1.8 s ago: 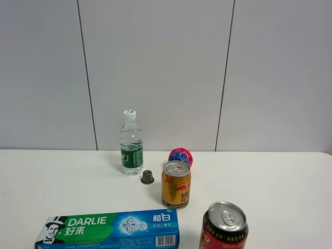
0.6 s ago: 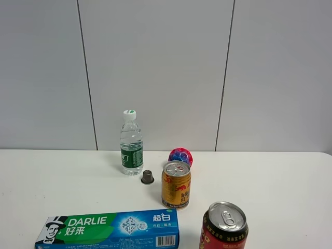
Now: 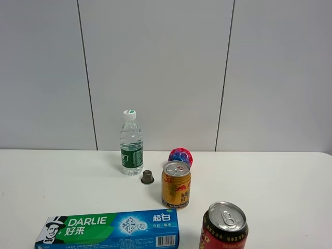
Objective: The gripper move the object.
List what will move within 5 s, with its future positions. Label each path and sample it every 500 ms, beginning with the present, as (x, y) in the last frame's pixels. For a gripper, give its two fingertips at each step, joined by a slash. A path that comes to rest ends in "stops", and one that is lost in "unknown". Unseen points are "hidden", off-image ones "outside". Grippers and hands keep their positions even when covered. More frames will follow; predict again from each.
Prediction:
black robot gripper: outside outside outside (220, 193)/(261, 163) (217, 207)/(256, 177) (212, 229)/(248, 198) (206, 248)/(240, 219) (203, 248)/(237, 227) (202, 248)/(236, 228) (206, 248)/(237, 234) (207, 248)/(236, 239)

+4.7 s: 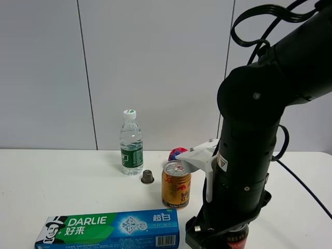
red drink can: (224, 232) (224, 232) (224, 232) (230, 232) (223, 194) (190, 137) (153, 131) (139, 154) (135, 169) (134, 171) (133, 180)
black robot gripper: (207, 248)/(238, 237) (207, 248)/(235, 240) (207, 248)/(233, 243) (213, 248)/(239, 238) (206, 208)/(236, 190) (174, 148)/(206, 130) (138, 141)/(166, 128) (126, 163)/(151, 150) (122, 179)/(146, 166) (121, 181)/(145, 168) (120, 191)/(144, 176)

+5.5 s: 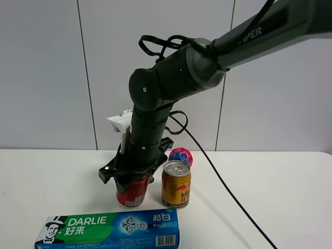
black robot gripper: (122, 194)/(145, 179) (122, 194)/(145, 179) (125, 192)/(147, 177) (124, 157)/(153, 141) (124, 114)/(161, 99) (153, 88)/(194, 73) (223, 100)/(262, 84) outside outside outside outside

